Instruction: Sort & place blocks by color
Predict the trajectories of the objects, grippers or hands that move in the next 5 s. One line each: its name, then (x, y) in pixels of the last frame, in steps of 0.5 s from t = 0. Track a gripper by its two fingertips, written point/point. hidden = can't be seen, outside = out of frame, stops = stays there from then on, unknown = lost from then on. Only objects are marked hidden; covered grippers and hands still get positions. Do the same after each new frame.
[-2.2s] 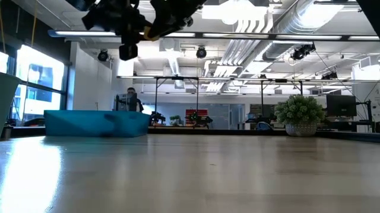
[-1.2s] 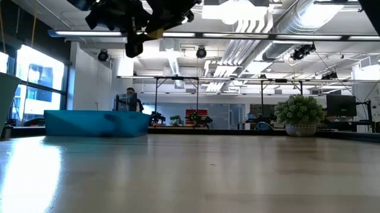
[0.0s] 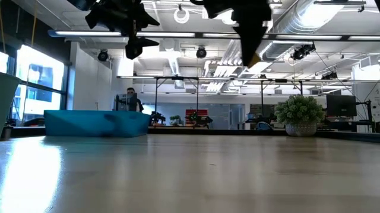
yellow block: (252, 60) (312, 59) (372, 51) hidden hidden hidden hidden hidden hidden hidden hidden
robot's left gripper: (158, 43)/(159, 25) (158, 45)/(160, 27) (162, 49)/(165, 32) (165, 45)/(169, 27) (167, 43)/(173, 24) (164, 28)/(168, 7) outside outside outside (95, 12)/outside (96, 33)/(87, 18)
robot's right gripper: (243, 67)/(243, 65) (299, 67)/(298, 65) outside outside outside outside outside (254, 25)/(251, 43) outside/(221, 9) (217, 3)/(223, 18) (217, 5)/(224, 19)

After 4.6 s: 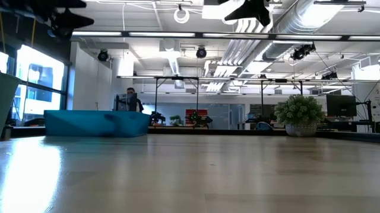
robot's left gripper: (95, 20)/(87, 5) (97, 41)/(89, 27) (98, 63)/(90, 49) (99, 67)/(94, 55) stops
robot's right gripper: (217, 4)/(223, 18) (217, 5)/(224, 19) (240, 12)/(244, 23) outside/(287, 8) (299, 3)/(293, 19) (303, 35)/(296, 49) (300, 46)/(294, 56) stops

